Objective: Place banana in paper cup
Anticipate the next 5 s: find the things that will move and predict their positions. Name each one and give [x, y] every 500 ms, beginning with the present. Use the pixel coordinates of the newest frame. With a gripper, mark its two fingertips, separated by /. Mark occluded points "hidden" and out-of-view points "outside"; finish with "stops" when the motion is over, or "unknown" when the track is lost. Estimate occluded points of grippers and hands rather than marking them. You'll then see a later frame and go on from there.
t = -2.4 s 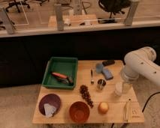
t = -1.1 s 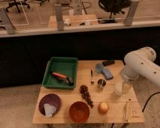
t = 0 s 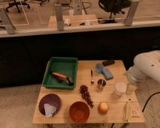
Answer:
robot's right gripper: [128, 94]/[123, 76] [144, 99]/[141, 80] [151, 100]/[151, 82] [154, 106]/[146, 86] outside/[148, 98] outside/[137, 107] outside/[134, 108] [141, 123]/[128, 104] [137, 121]/[123, 104] [134, 119]/[119, 104] [129, 116]/[123, 110]

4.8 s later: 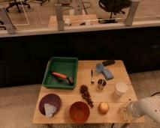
yellow banana: [128, 111] [127, 109] [135, 107] [143, 105] [142, 103] [138, 101] [139, 100] [137, 96] [133, 94] [129, 93] [127, 91]
robot's right gripper: [130, 117]/[120, 108] [126, 114]/[125, 112] [134, 112]/[133, 111] [147, 110]/[147, 108] [143, 107]/[143, 105] [141, 105]/[140, 103] [139, 103]/[139, 102] [139, 96]/[138, 95] [133, 95]/[133, 93] [128, 94]/[128, 93] [127, 93]/[126, 91]

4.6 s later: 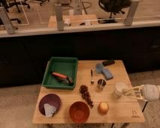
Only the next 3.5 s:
yellow banana: [128, 93] [127, 90] [126, 89] [126, 88] [126, 89] [124, 88] [123, 88] [122, 87]
robot's right gripper: [127, 94]/[127, 93] [126, 92]/[126, 91] [125, 89]/[125, 88] [126, 89]/[126, 88] [125, 89]/[125, 88] [123, 91]/[122, 85] [123, 96]/[121, 80] [123, 97]/[121, 79]

